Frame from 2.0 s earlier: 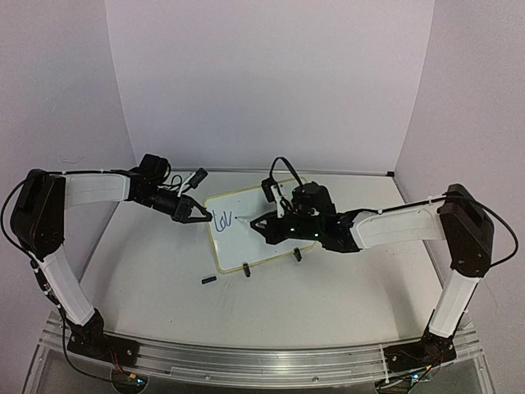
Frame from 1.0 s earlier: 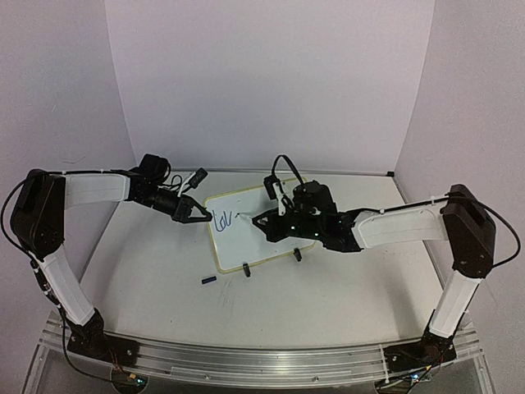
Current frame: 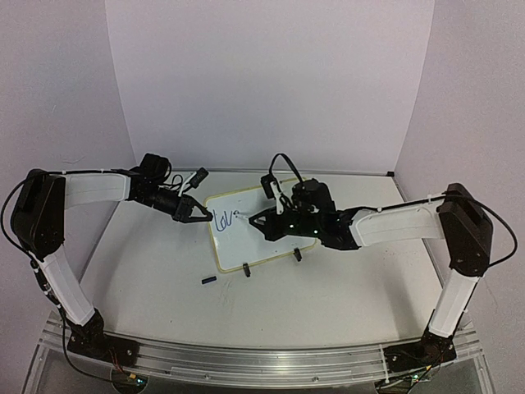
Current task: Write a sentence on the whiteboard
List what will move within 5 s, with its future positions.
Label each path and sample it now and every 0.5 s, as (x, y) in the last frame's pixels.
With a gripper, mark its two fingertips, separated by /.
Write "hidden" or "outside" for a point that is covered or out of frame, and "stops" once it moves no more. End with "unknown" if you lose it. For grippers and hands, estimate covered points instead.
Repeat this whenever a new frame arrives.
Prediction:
white marker pen: (250, 221) (251, 227) (254, 227) (258, 226) (266, 220) (275, 214) (276, 207) (272, 205) (275, 226) (273, 222) (270, 217)
right gripper: (249, 218)/(249, 222) (250, 225)/(249, 228) (253, 225)/(252, 229) (257, 224)/(256, 228) (265, 218)/(265, 222) (274, 212)/(273, 216) (276, 204)/(275, 209) (271, 203)/(270, 207) (274, 224)/(273, 227) (272, 219)/(271, 223) (269, 214)/(268, 218)

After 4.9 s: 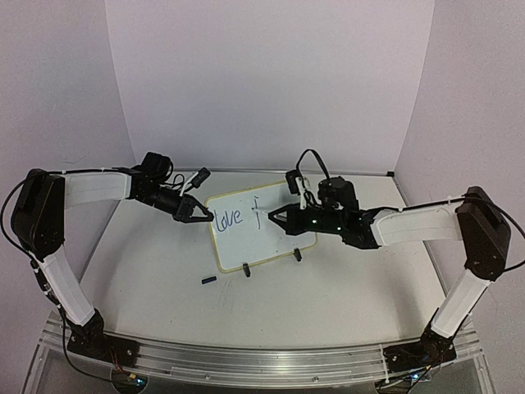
white marker pen: (270, 216) (271, 219) (275, 215) (277, 214) (278, 216) (279, 219) (277, 217) (276, 213) (281, 206) stops
right gripper: (269, 213)/(268, 218) (270, 216)/(269, 220) (274, 213)/(273, 216) (277, 212)/(276, 215) (277, 214)/(276, 217) (278, 216)/(277, 219) (277, 215)/(276, 218) (275, 211)/(275, 215) (280, 203)/(280, 207) stops

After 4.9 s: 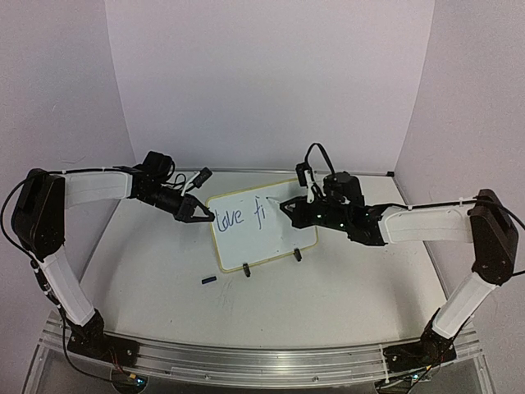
white marker pen: (281, 206) (281, 213) (285, 218) (285, 208) (284, 202) (285, 210) (288, 222) (292, 216) (291, 213) (290, 213) (292, 218)
right gripper: (281, 204)/(280, 208) (281, 210)/(280, 214) (285, 216)/(284, 219) (285, 205)/(284, 209) (283, 200)/(282, 203) (284, 207)/(283, 211) (288, 220)/(287, 224) (292, 213)/(291, 217) (290, 210)/(290, 214) (289, 210)/(288, 214) (291, 215)/(290, 219)

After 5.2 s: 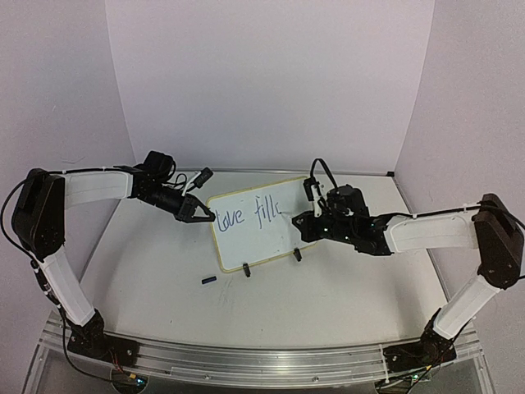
white marker pen: (293, 221) (294, 223) (293, 223) (296, 214) (275, 240) (243, 251) (240, 253) (242, 254) (247, 254) (246, 251) (246, 257)
right gripper: (292, 218)/(291, 222) (293, 221)/(292, 224) (293, 220)/(292, 223) (296, 211)/(294, 215) (275, 238)/(273, 242) (243, 249)/(241, 252) (239, 251)/(237, 254) (241, 251)/(239, 255) (246, 252)/(245, 256) (246, 249)/(244, 252) (245, 255)/(243, 258)

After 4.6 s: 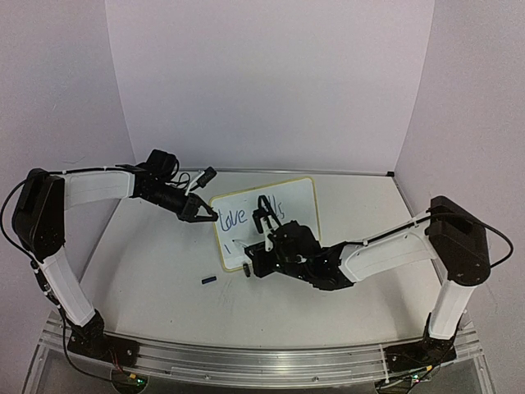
white marker pen: (246, 250) (246, 259) (244, 267) (241, 273) (238, 269) (242, 263) (247, 255) (248, 248) (251, 243) (252, 247) (252, 251)
right gripper: (245, 248)/(244, 251) (245, 256)/(243, 260) (243, 265)/(242, 268) (241, 271)/(240, 274) (238, 267)/(236, 270) (241, 261)/(240, 264) (246, 253)/(244, 256) (248, 246)/(246, 249) (251, 240)/(250, 244) (252, 245)/(250, 249) (251, 249)/(249, 253)

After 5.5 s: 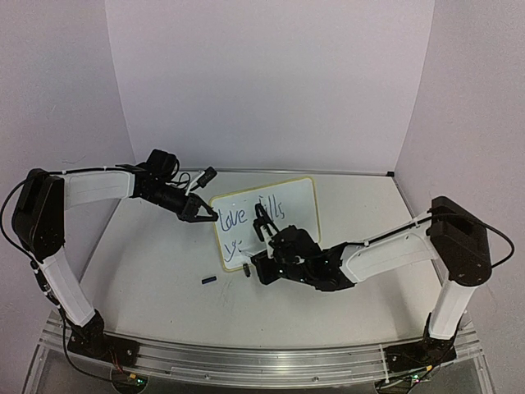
white marker pen: (253, 259) (253, 254) (255, 250) (258, 247) (260, 245) (261, 250) (264, 248) (265, 246) (267, 248) (269, 252) (270, 244)
right gripper: (252, 256)/(250, 260) (252, 251)/(251, 255) (254, 247)/(252, 251) (257, 244)/(256, 248) (259, 243)/(258, 247) (261, 248)/(260, 252) (264, 246)/(262, 250) (265, 244)/(263, 247) (266, 246)/(264, 249) (268, 249)/(267, 253) (269, 241)/(268, 245)

